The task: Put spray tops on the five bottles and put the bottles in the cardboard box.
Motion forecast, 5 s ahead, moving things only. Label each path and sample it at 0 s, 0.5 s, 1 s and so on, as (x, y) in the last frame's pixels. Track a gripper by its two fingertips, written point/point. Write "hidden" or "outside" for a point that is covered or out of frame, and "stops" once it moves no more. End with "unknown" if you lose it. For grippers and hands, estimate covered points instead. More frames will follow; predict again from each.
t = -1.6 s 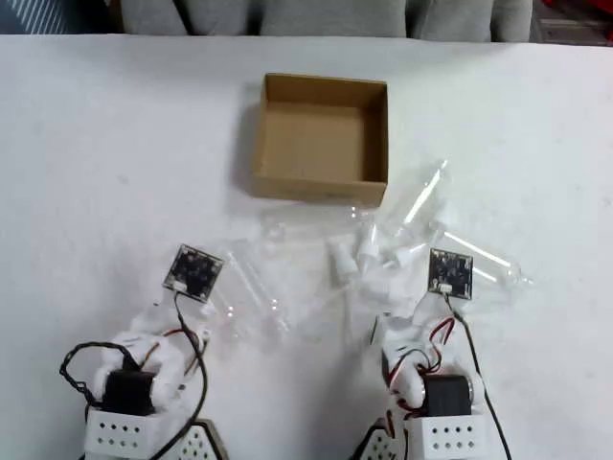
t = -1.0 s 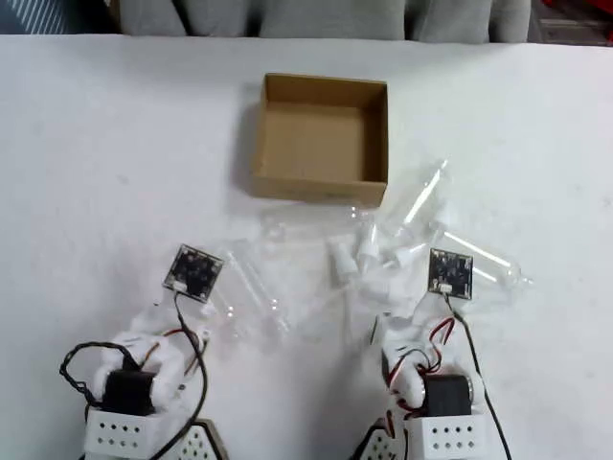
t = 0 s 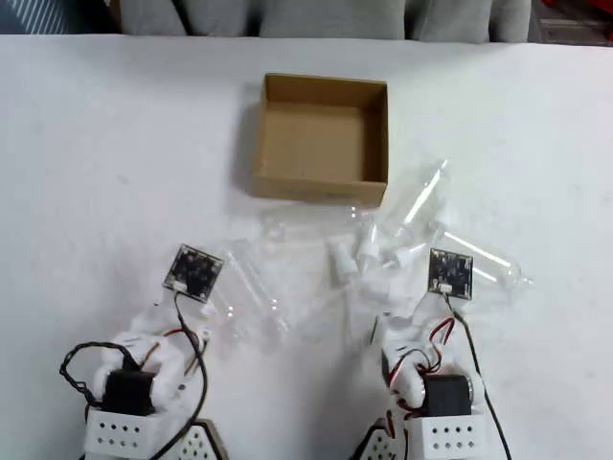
left gripper: (186, 298)/(195, 302) (186, 298)/(195, 302) (186, 298)/(195, 302) (186, 298)/(195, 302) (179, 293)/(189, 297) (182, 290)/(189, 296) (187, 288)/(191, 295) (196, 270)/(199, 278) (189, 226)/(195, 241) (178, 211)/(193, 239) (177, 223)/(193, 268)
right gripper: (397, 317)/(412, 318) (400, 315)/(414, 317) (403, 314)/(417, 316) (439, 295)/(452, 303) (443, 284)/(456, 290) stops

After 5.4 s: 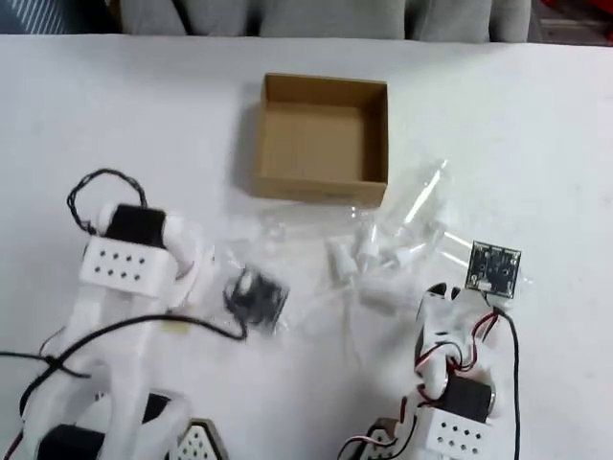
clear plastic bottle: (209, 291) (209, 291) (209, 291) (212, 291) (213, 292) (193, 300) (180, 295) (189, 292) (188, 290) (183, 288) (172, 287)
clear plastic bottle: (256, 286) (256, 286) (256, 286) (263, 281) (279, 273) stops
left gripper: (191, 256)/(173, 329) (205, 271)/(179, 345) (209, 278)/(187, 343) (220, 273)/(202, 338) (220, 271)/(210, 354) (179, 261)/(233, 321) (147, 268)/(233, 286) (158, 261)/(244, 280) (168, 262)/(235, 277) (171, 264)/(220, 279) (157, 263)/(207, 277)
right gripper: (443, 283)/(456, 287) (443, 284)/(454, 288) (443, 284)/(454, 288) (443, 284)/(454, 288) (443, 284)/(454, 288) (443, 284)/(454, 288) (443, 284)/(454, 288) (443, 284)/(454, 288) (443, 284)/(454, 288) (443, 285)/(454, 288) (453, 274)/(465, 278)

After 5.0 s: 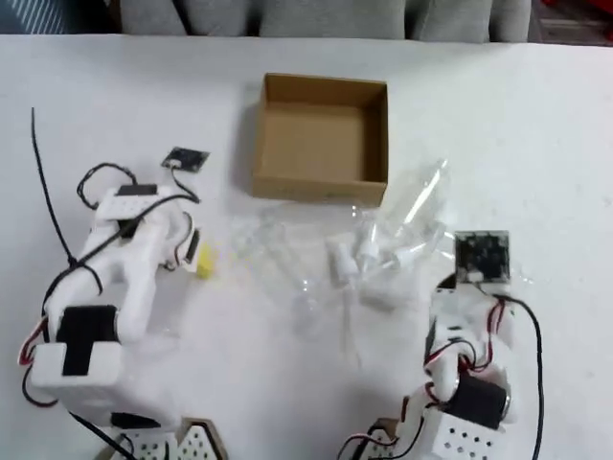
clear plastic bottle: (314, 223) (314, 223) (313, 224) (311, 224) (308, 224) (300, 225) stops
white spray top: (346, 272) (346, 272) (344, 273) (343, 273) (339, 274) (331, 278) (331, 278) (331, 278) (335, 278) (350, 263) (363, 220)
right gripper: (453, 274)/(465, 278) (397, 270)/(416, 265) (373, 272)/(397, 262) (349, 273)/(377, 259) (331, 273)/(362, 256) (342, 264)/(366, 253) (342, 264)/(369, 253) (327, 279)/(355, 265) (323, 290)/(344, 273) (340, 274)/(358, 262) (345, 213)/(366, 204)

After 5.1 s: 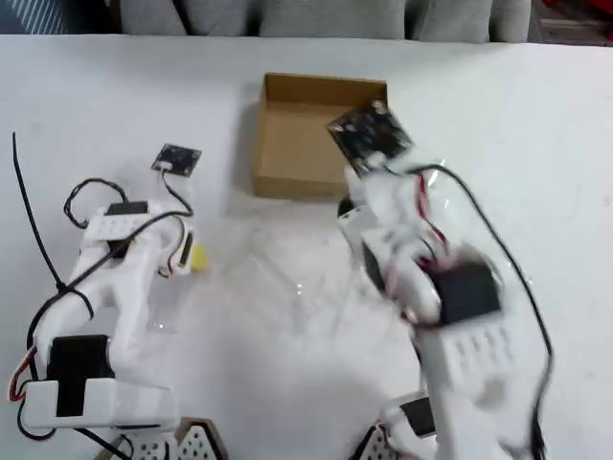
clear plastic bottle: (166, 286) (174, 266) (223, 233) (243, 232) (242, 241) stops
white spray top: (365, 211) (407, 176) (453, 124) (382, 96) (300, 93) (289, 101) (278, 109) (271, 125) (265, 146) (259, 170) (254, 199)
left gripper: (150, 260)/(203, 269) (163, 237)/(214, 250) (221, 184)/(273, 198) (241, 189)/(293, 202) (238, 199)/(288, 213) (239, 200)/(289, 216) (241, 201)/(290, 218) stops
right gripper: (345, 198)/(367, 191) (386, 170)/(421, 156) (430, 108)/(471, 115) (359, 80)/(401, 82) (279, 81)/(318, 77) (268, 91)/(306, 86) (256, 100)/(293, 94) (249, 117)/(284, 111) (244, 138)/(278, 132) (243, 148)/(272, 143) (247, 141)/(268, 137)

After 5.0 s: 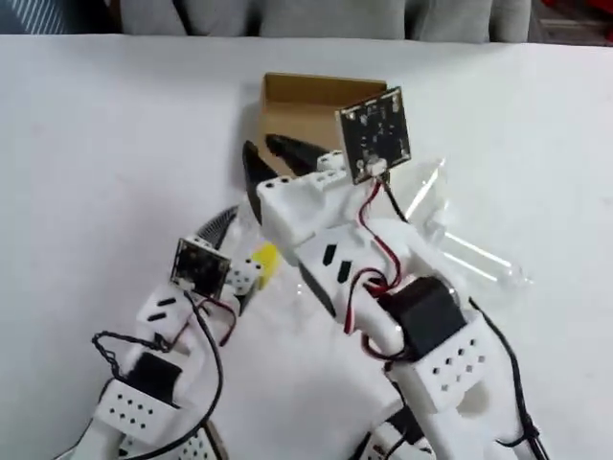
cardboard box: (321, 139) (321, 139) (321, 139) (321, 139) (321, 139) (321, 139) (321, 139) (321, 147) (316, 164) (311, 181) (313, 184)
clear plastic bottle: (277, 276) (277, 276) (277, 276) (277, 276) (277, 276) (277, 276) (277, 276) (276, 279) (274, 288) (270, 299) (270, 299)
clear plastic bottle: (300, 225) (300, 225) (300, 225) (300, 225) (300, 225) (300, 225) (300, 225) (300, 232) (298, 248) (296, 264) (295, 267)
clear plastic bottle: (481, 263) (481, 263) (481, 263) (481, 263) (481, 263) (481, 263) (481, 263) (481, 263) (483, 263) (489, 261) (497, 263)
white spray top: (254, 199) (250, 205) (245, 208) (250, 204) (246, 203) (240, 197) stops
white spray top: hidden (366, 254) hidden (366, 254) (366, 254) (366, 254) (366, 254) (367, 257) (369, 265) (370, 276) (370, 283)
left gripper: (239, 205)/(287, 222) (238, 206)/(287, 224) (234, 208)/(286, 228) (237, 206)/(285, 226) (233, 204)/(280, 221) (227, 198)/(278, 214) stops
right gripper: (247, 141)/(268, 137) (289, 144)/(301, 143) (264, 174)/(278, 171) (284, 184)/(297, 180) (375, 176)/(390, 174) (373, 171)/(400, 168) (374, 178)/(406, 174) (373, 187)/(393, 181) (369, 199)/(383, 192) (366, 213)/(380, 206) (365, 213)/(387, 204)

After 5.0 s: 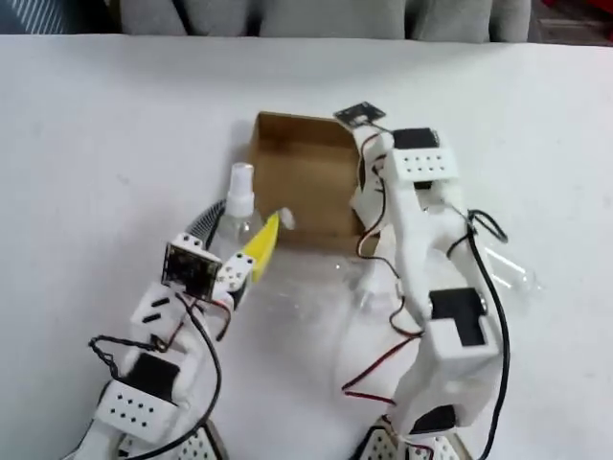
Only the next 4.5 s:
clear plastic bottle: (236, 238) (236, 238) (216, 220) (218, 164) (240, 110) (257, 108) (272, 107) (275, 107) (275, 112) (275, 116)
white spray top: (240, 197) (240, 197) (217, 179) (215, 120) (237, 62) (253, 63) (267, 64) (274, 66) (274, 77) (274, 82)
left gripper: (227, 198)/(278, 214) (227, 198)/(278, 214) (201, 178)/(259, 187) (197, 122)/(260, 130) (222, 74)/(278, 84) (240, 75)/(292, 80) (255, 76)/(304, 78) (262, 76)/(307, 82) (262, 84)/(304, 92) (262, 87)/(303, 94)
right gripper: (365, 213)/(387, 204) (388, 209)/(414, 199) (423, 267)/(450, 261) (430, 302)/(456, 301) (432, 312)/(458, 314) (431, 309)/(457, 312) stops

